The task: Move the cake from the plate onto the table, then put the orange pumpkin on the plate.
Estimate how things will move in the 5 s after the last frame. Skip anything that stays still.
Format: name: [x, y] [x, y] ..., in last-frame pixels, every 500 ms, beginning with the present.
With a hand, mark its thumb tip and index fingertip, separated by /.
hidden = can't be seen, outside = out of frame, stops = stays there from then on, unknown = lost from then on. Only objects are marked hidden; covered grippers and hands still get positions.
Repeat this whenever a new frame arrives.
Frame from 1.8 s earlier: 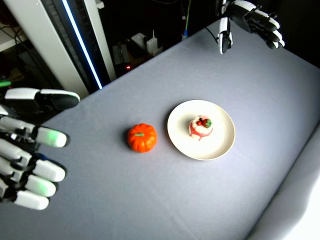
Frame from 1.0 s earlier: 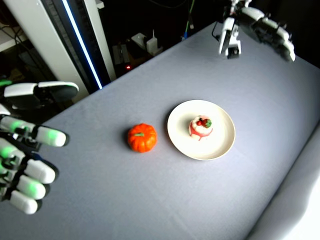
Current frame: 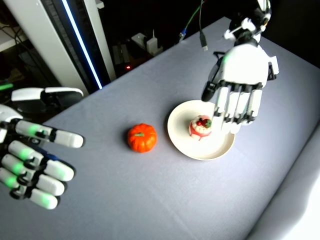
small strawberry cake: [201, 127] [201, 128] [201, 129] [205, 126] [226, 105] [236, 90] [227, 90] [225, 92] stops
left robot hand: [82, 95]/[83, 142] [84, 97]/[88, 140] [87, 98]/[93, 138] [87, 100]/[93, 138] [87, 96]/[95, 137] [87, 96]/[94, 137] [87, 97]/[94, 138] [87, 97]/[94, 138] [90, 104]/[104, 142] [106, 123]/[138, 154] [120, 127]/[161, 144]
right robot hand: [205, 100]/[215, 130] [203, 108]/[211, 136] [201, 117]/[208, 142] [205, 117]/[212, 136] [223, 97]/[237, 112] [230, 83]/[248, 97] [222, 84]/[237, 97] [213, 82]/[237, 103] [218, 76]/[253, 97] [223, 67]/[269, 76] [226, 65]/[273, 70]

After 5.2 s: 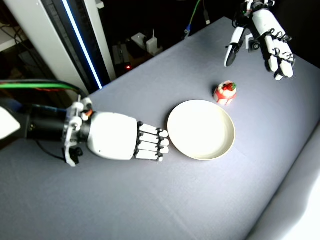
orange pumpkin: hidden [142, 138] hidden hidden hidden hidden hidden hidden hidden [182, 119] [186, 120]
left robot hand: [125, 125]/[167, 134] [127, 121]/[166, 123] [127, 124]/[158, 126] [127, 127]/[152, 129] [126, 128]/[152, 131] [126, 130]/[151, 134] [127, 131]/[149, 135] [137, 129]/[161, 133] [160, 122]/[185, 126] [178, 111]/[202, 114] [190, 108]/[214, 110]
right robot hand: [226, 66]/[272, 71] [225, 68]/[265, 76] [225, 70]/[264, 77] [225, 71]/[263, 79] [225, 71]/[262, 79] [225, 71]/[262, 79] [223, 71]/[262, 79] [225, 72]/[262, 79] [228, 73]/[263, 79] [226, 74]/[266, 79] [227, 74]/[273, 75]

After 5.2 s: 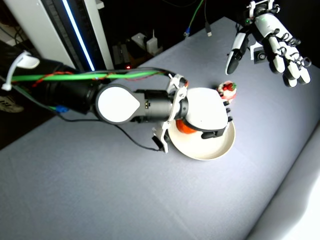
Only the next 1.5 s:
orange pumpkin: [189, 121] [200, 123] [212, 124] [222, 124]
left robot hand: [193, 109]/[217, 110] [199, 109]/[230, 108] [203, 110]/[240, 109] [195, 117]/[234, 120]

